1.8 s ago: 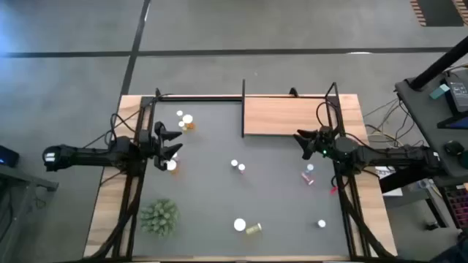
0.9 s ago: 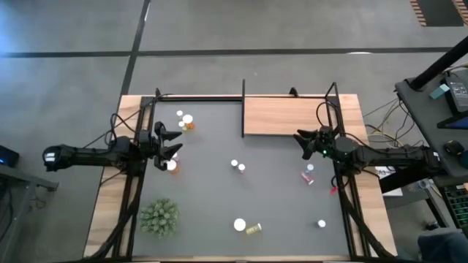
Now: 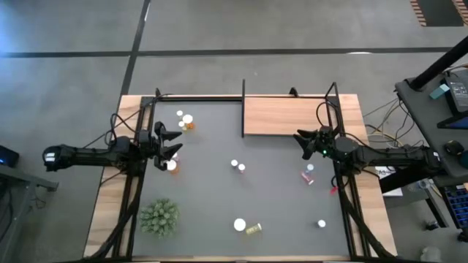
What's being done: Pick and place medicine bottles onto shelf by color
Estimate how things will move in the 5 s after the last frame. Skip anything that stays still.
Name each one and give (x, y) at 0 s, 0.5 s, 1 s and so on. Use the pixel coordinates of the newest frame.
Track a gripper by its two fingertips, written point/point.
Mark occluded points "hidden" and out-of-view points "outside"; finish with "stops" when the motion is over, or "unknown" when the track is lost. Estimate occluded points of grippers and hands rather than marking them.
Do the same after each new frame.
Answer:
robot's left gripper: (185, 135)/(185, 145) (185, 135)/(185, 145) (185, 135)/(185, 145) (185, 135)/(185, 145) (185, 135)/(185, 145) (181, 132)/(182, 142) (185, 123)/(187, 132) (215, 133)/(218, 142) (232, 149)/(235, 158) (233, 159)/(234, 170) (234, 159)/(235, 169)

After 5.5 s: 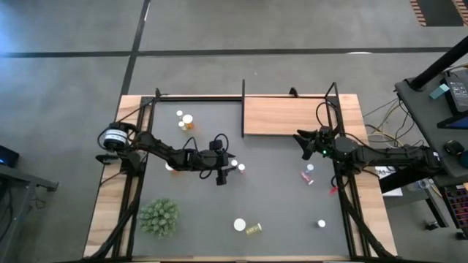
small white-capped medicine bottle: (234, 164) (235, 163) (242, 156) (249, 152) (260, 155) (269, 154) (266, 148) (264, 145) (262, 147) (264, 148) (267, 148)
robot's left gripper: (236, 157)/(237, 166) (237, 159)/(238, 163) (243, 152)/(244, 157) (253, 147)/(254, 152) (263, 151)/(264, 156) (271, 149)/(272, 154) (267, 141)/(269, 146) (264, 140)/(266, 144) (261, 142)/(263, 146) (262, 145)/(264, 149) (269, 142)/(270, 147)

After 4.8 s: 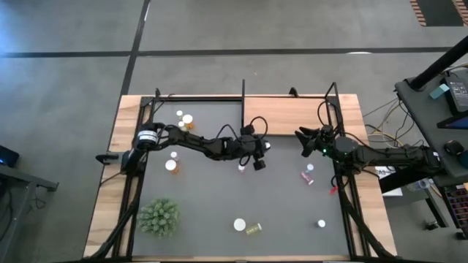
robot's left gripper: (268, 142)/(269, 147) (267, 144)/(268, 148) (264, 148)/(265, 152) (264, 148)/(265, 152) (263, 147)/(266, 155) (259, 145)/(261, 157) (260, 146)/(259, 157) (261, 145)/(260, 157) stops

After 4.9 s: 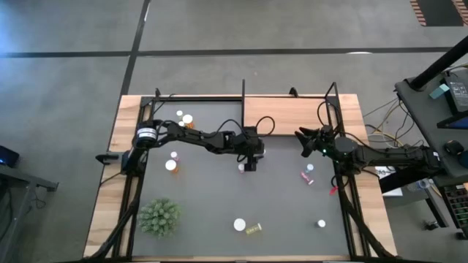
small white-capped medicine bottle: (263, 153) (263, 153) (268, 142) (264, 120) (263, 117) (265, 117) (268, 121) (271, 129) (274, 137) (276, 144) (276, 145)
robot's left gripper: (263, 146)/(263, 156) (263, 149)/(263, 153) (268, 136)/(269, 140) (264, 113)/(265, 118) (261, 109)/(262, 114) (266, 111)/(266, 116) (269, 118)/(269, 123) (274, 124)/(274, 129) (276, 134)/(276, 139) (276, 140)/(276, 145) (276, 141)/(276, 147)

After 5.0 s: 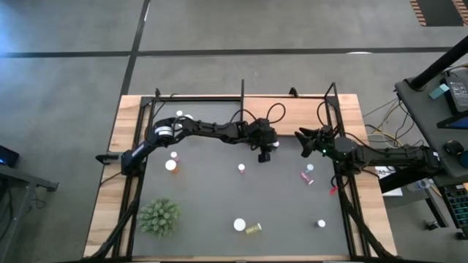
robot's left gripper: (276, 141)/(276, 147) (273, 133)/(273, 143) (245, 140)/(246, 150) (237, 140)/(239, 149) (236, 142)/(238, 151) (238, 140)/(240, 149) (238, 137)/(240, 146) (237, 131)/(239, 140) stops
robot's right gripper: (294, 134)/(298, 131) (294, 134)/(298, 131) (294, 135)/(298, 131) (294, 131)/(298, 127) (303, 118)/(308, 116) (300, 118)/(305, 115) (289, 129)/(295, 124) (282, 139)/(291, 133) (276, 141)/(285, 135) (272, 145)/(280, 138) (271, 146)/(278, 140)

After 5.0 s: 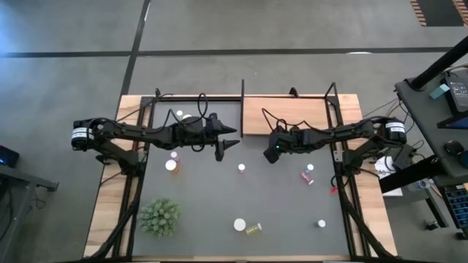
robot's right gripper: (271, 146)/(278, 140) (271, 145)/(276, 141) (272, 144)/(276, 141) (260, 126)/(264, 122) (261, 104)/(265, 101) (257, 99)/(261, 96) (255, 98)/(260, 95) (256, 98)/(260, 95) (256, 99)/(261, 96) (257, 99)/(264, 95) (277, 109)/(284, 104)

